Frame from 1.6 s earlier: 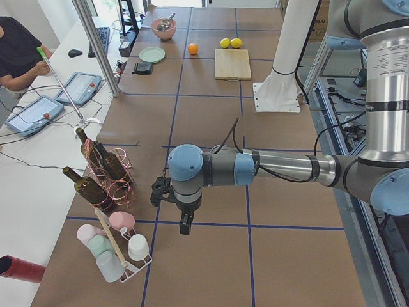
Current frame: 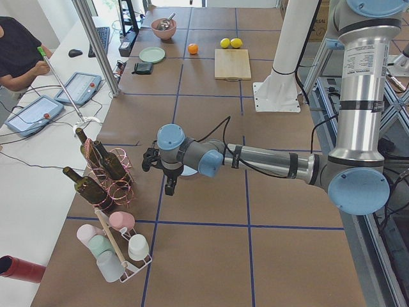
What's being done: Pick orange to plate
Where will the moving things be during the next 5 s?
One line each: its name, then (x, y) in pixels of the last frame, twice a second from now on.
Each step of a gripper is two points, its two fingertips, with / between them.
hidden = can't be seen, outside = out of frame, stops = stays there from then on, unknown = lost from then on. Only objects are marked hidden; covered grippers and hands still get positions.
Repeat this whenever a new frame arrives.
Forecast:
light blue plate: (185, 164) (185, 164) (185, 164) (185, 164) (185, 164) (185, 164) (174, 138) (166, 114) (173, 106) (180, 99) (185, 94)
left gripper: (169, 195)/(171, 189) (175, 190)/(177, 185) (181, 186)/(183, 180) (187, 181)/(187, 176) (186, 180)/(187, 176) (186, 178)/(187, 175) (178, 151)/(178, 148) (172, 125)/(172, 122) (177, 116)/(178, 114) (182, 108)/(183, 105) (182, 103)/(183, 100)
right gripper: outside outside outside (185, 11)/(186, 8) (185, 11)/(186, 8) (185, 11)/(186, 8) (185, 12)/(186, 10) (185, 14)/(185, 11) (185, 15)/(186, 12) (185, 15)/(186, 13) (187, 21)/(187, 18)

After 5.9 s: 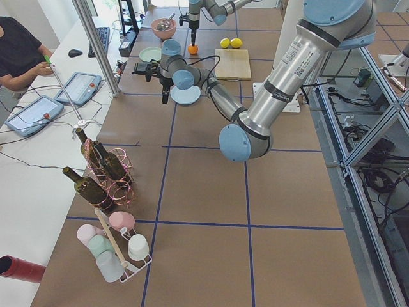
orange: (193, 49) (193, 49) (192, 49) (188, 49) (184, 50) (184, 65) hidden hidden hidden (187, 90) (187, 90)
left gripper: (164, 104)/(166, 100) (164, 104)/(165, 100) (162, 105)/(163, 102) (156, 109)/(158, 106) (150, 114)/(152, 110) (145, 120)/(147, 117) (144, 120)/(146, 117) (142, 125)/(144, 122) (136, 146)/(139, 143) (135, 169)/(139, 165) (151, 198)/(155, 194)
right gripper: (193, 47)/(194, 43) (192, 50)/(193, 45) (190, 52)/(191, 47) (186, 52)/(187, 47) (182, 53)/(183, 47) (182, 70)/(182, 65) (183, 82)/(184, 77) (183, 85)/(184, 80) (180, 55)/(180, 51) (177, 31)/(178, 28) outside

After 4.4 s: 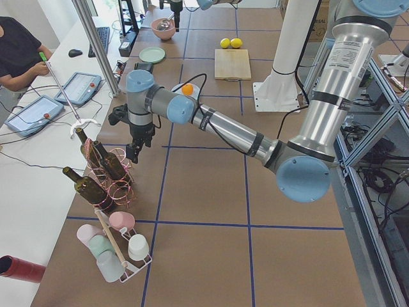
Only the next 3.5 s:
left gripper: (131, 162)/(135, 159) (147, 191)/(151, 187) (164, 220)/(167, 216) (171, 232)/(174, 227) (173, 236)/(176, 231) stops

